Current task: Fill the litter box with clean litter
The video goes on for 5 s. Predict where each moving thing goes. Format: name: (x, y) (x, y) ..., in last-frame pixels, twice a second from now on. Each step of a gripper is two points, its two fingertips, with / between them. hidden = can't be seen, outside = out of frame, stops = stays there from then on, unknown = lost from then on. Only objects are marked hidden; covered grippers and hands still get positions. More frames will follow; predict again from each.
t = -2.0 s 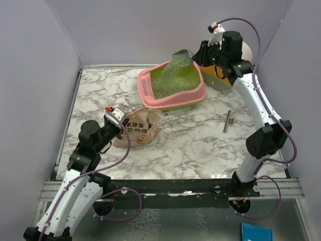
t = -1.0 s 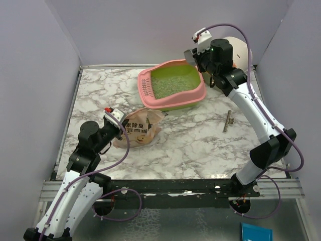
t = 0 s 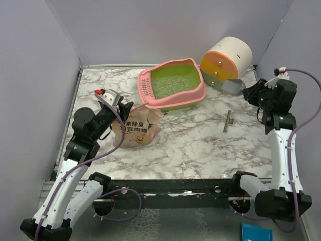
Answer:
grey metal scoop: (237, 88) (239, 108) (245, 105) (243, 106) (242, 107) (241, 108) (242, 110) stops
robot's left gripper: (124, 97)/(133, 102) (126, 94)/(134, 98) (124, 99)/(132, 103) (122, 102)/(130, 107) (120, 104)/(129, 108) (121, 104)/(129, 108) (119, 103)/(129, 108) (117, 105)/(129, 113) (114, 113)/(130, 123) (120, 104)/(136, 117) (123, 105)/(137, 119)
robot's right gripper: (244, 90)/(248, 92) (247, 111)/(248, 114) (252, 109)/(253, 112) (250, 110)/(251, 113) (248, 111)/(250, 117) (248, 114)/(251, 123) (253, 111)/(258, 120) (228, 100)/(233, 101) (179, 111)/(179, 107) (165, 120)/(162, 114) (163, 126)/(160, 120)

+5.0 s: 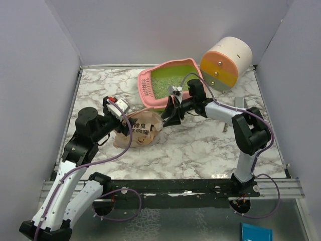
tan printed litter bag: (138, 129) (137, 128) (135, 128) (132, 130) (138, 127) (154, 119) (152, 121) stops
robot's left gripper: (123, 105)/(137, 119) (131, 115)/(132, 116) (125, 114)/(125, 115) (122, 116)/(122, 116) (123, 115)/(124, 115) (137, 99)/(138, 99) (128, 102)/(142, 114) (118, 92)/(133, 102) (126, 100)/(135, 112) (122, 101)/(133, 111) (125, 100)/(134, 109)
robot's right gripper: (163, 126)/(160, 120) (164, 125)/(161, 116) (161, 123)/(158, 114) (158, 121)/(155, 112) (155, 119)/(155, 118) (176, 109)/(176, 108) (179, 122)/(179, 121) (178, 115)/(179, 115) (177, 115)/(177, 115) (177, 118)/(178, 113) (179, 124)/(180, 118)

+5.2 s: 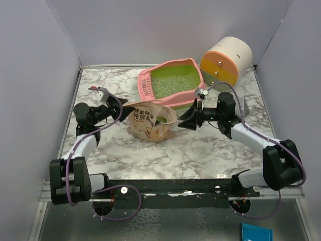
tan printed litter bag: (151, 122) (151, 118) (150, 118) (150, 119) (147, 122) (147, 122) (145, 123) (144, 123) (146, 123) (147, 124) (147, 127)
robot's left gripper: (127, 99)/(133, 106) (133, 101)/(133, 102) (131, 102)/(131, 102) (130, 111)/(131, 112) (127, 113)/(127, 113) (125, 112)/(125, 112) (122, 113)/(122, 113) (119, 112)/(121, 113) (129, 103)/(133, 109) (142, 103)/(146, 109) (146, 108)/(149, 113)
robot's right gripper: (178, 125)/(179, 118) (174, 124)/(174, 118) (174, 117)/(175, 116) (192, 110)/(192, 110) (184, 112)/(185, 106) (177, 116)/(177, 109) (172, 119)/(170, 114) (171, 118)/(171, 118) (171, 116)/(172, 116) (172, 117)/(173, 117) (174, 120)/(174, 119)

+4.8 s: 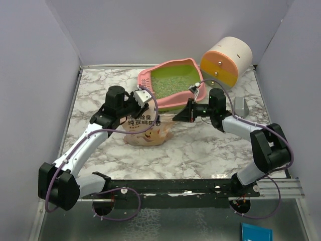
tan printed litter bag: (147, 126) (147, 127) (147, 128) (147, 129) (147, 129) (147, 129) (147, 129) (146, 130) (146, 131) (147, 131) (149, 135)
robot's left gripper: (145, 102)/(149, 107) (147, 116)/(150, 120) (147, 115)/(149, 118) (147, 115)/(148, 119) (147, 115)/(148, 118) (147, 114)/(149, 116) (156, 108)/(158, 110) (159, 112)/(161, 114) (158, 116)/(159, 118) (149, 108)/(151, 113) (156, 121)/(158, 130)
robot's right gripper: (173, 119)/(173, 118) (173, 120)/(175, 116) (168, 132)/(171, 119) (162, 130)/(167, 116) (156, 131)/(159, 117) (157, 129)/(161, 114) (159, 132)/(163, 116) (159, 135)/(162, 121) (158, 134)/(161, 121) (160, 128)/(160, 127) (162, 128)/(162, 127)

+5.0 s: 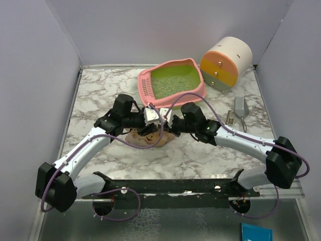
tan printed litter bag: (149, 135) (151, 136) (153, 136) (154, 128) (157, 132) (164, 138) (161, 133) (160, 130) (159, 128) (160, 127) (162, 126)
long metal bag clip: (228, 122) (228, 122) (228, 122) (228, 122) (228, 122) (228, 122) (231, 122) (232, 122) (232, 122) (229, 121) (222, 116)
robot's left gripper: (156, 121)/(158, 130) (160, 125)/(161, 132) (161, 128)/(161, 128) (158, 117)/(159, 117) (164, 128)/(165, 128) (168, 132)/(168, 132) (166, 124)/(166, 125) (165, 120)/(165, 120) (165, 117)/(165, 118) (167, 118)/(167, 118) (171, 116)/(171, 116)
robot's right gripper: (162, 128)/(162, 127) (164, 130)/(165, 129) (167, 129)/(167, 128) (175, 84)/(177, 83) (213, 114)/(218, 115) (225, 118)/(231, 121) (231, 116)/(236, 121) (233, 113)/(239, 117) (235, 118)/(241, 122) (232, 119)/(234, 120) (224, 120)/(225, 120)

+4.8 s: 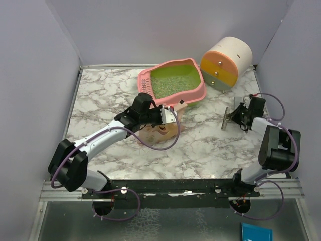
long metal bag clip: (226, 118) (217, 113) (204, 111) (179, 125) (177, 129) (177, 129) (176, 132) (176, 134) (177, 133) (177, 133) (178, 130)
robot's left gripper: (169, 116)/(169, 116) (174, 117)/(174, 119) (170, 104)/(173, 114) (159, 112)/(164, 126) (168, 121)/(170, 130) (171, 127)/(171, 127) (169, 132)/(170, 133) (170, 131)/(170, 132) (171, 131)/(171, 132) (171, 128)/(171, 129) (170, 125)/(171, 128)
robot's right gripper: (228, 116)/(229, 117) (224, 114)/(224, 114) (207, 107)/(208, 107) (183, 124)/(183, 123) (181, 126)/(181, 125) (181, 127)/(181, 126) (183, 130)/(183, 122) (182, 133)/(182, 125) (180, 132)/(180, 129) (179, 134)/(179, 128) (179, 131)/(179, 128)

